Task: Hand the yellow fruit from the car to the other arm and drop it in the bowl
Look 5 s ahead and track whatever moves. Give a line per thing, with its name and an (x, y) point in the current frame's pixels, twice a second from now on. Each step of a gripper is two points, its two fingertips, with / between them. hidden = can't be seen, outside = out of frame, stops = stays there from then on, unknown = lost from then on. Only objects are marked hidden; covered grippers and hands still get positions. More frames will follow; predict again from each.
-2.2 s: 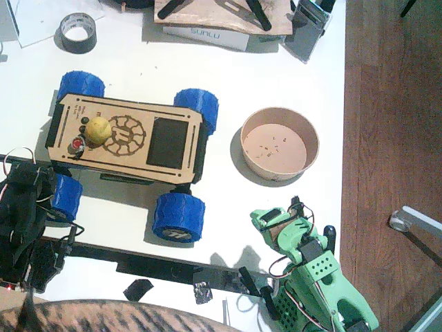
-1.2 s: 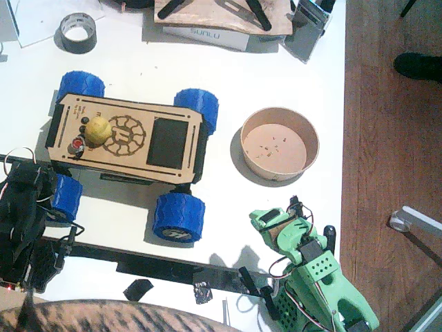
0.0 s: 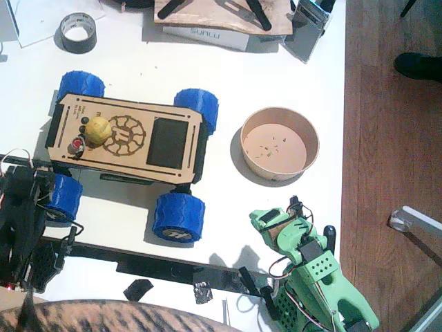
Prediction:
yellow fruit: (98, 130) (98, 130) (98, 130) (98, 130) (98, 130) hidden hidden hidden (100, 124) (109, 129) (128, 161)
left gripper: (41, 198)/(45, 202) (63, 155)/(66, 173) (85, 112)/(88, 143) (91, 112)/(91, 144) (96, 113)/(93, 144) (97, 115)/(95, 144) (98, 117)/(96, 143) (100, 118)/(97, 142) (102, 112)/(99, 136) (110, 117)/(111, 142) (128, 148)/(131, 173)

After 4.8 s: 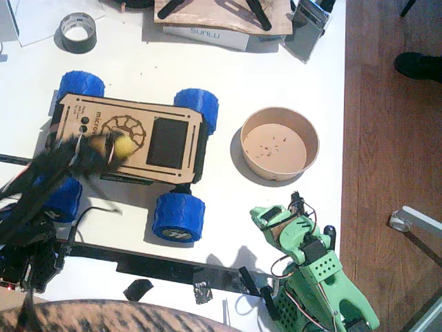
yellow fruit: (122, 147) (137, 182) (152, 217) (155, 225) (155, 226) (155, 226) (155, 226) (154, 226) stops
left gripper: (122, 134)/(124, 160) (138, 168)/(142, 193) (154, 203)/(159, 227) (157, 210)/(162, 234) (157, 211)/(162, 235) stops
right gripper: (251, 212)/(253, 219) (234, 224)/(237, 228) (217, 235)/(221, 236) (198, 240)/(211, 231) (181, 242)/(203, 225) (171, 236)/(196, 222) (158, 225)/(184, 211) (143, 218)/(170, 207) (131, 217)/(157, 214) (130, 221)/(154, 219) (134, 225)/(152, 223)

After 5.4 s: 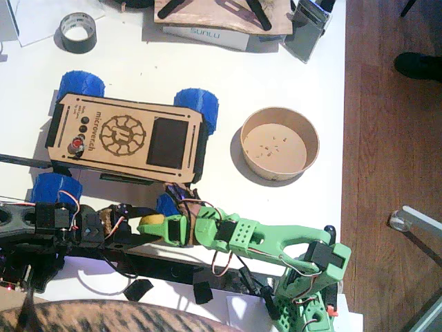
yellow fruit: (153, 228) (158, 227) (162, 226) (170, 210) (193, 165) (218, 133) hidden hidden hidden hidden hidden
left gripper: (157, 212)/(162, 237) (153, 202)/(162, 236) (148, 192)/(162, 236) (146, 185)/(162, 235) (141, 179)/(156, 225) (118, 159)/(126, 197) (73, 167)/(76, 187) (45, 196)/(48, 202) (46, 202)/(48, 207) stops
right gripper: (137, 228)/(151, 225) (142, 228)/(155, 225) (148, 228)/(160, 225) (157, 209)/(167, 210) (183, 159)/(190, 167) (211, 125)/(216, 137) (238, 124)/(245, 133) (267, 131)/(277, 136) (275, 136)/(289, 138) (270, 140)/(289, 138) (249, 147)/(265, 147)

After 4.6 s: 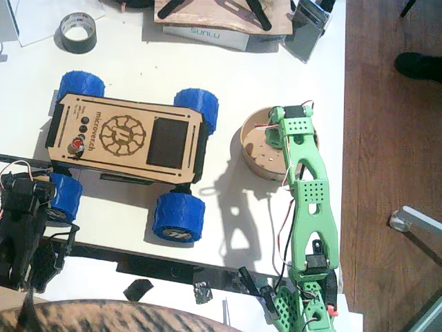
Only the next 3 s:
right gripper: (269, 140)/(289, 138) (246, 148)/(261, 148) (243, 161)/(249, 168) (257, 179)/(258, 187) (256, 197)/(257, 204) (253, 207)/(255, 214) (252, 212)/(254, 219)

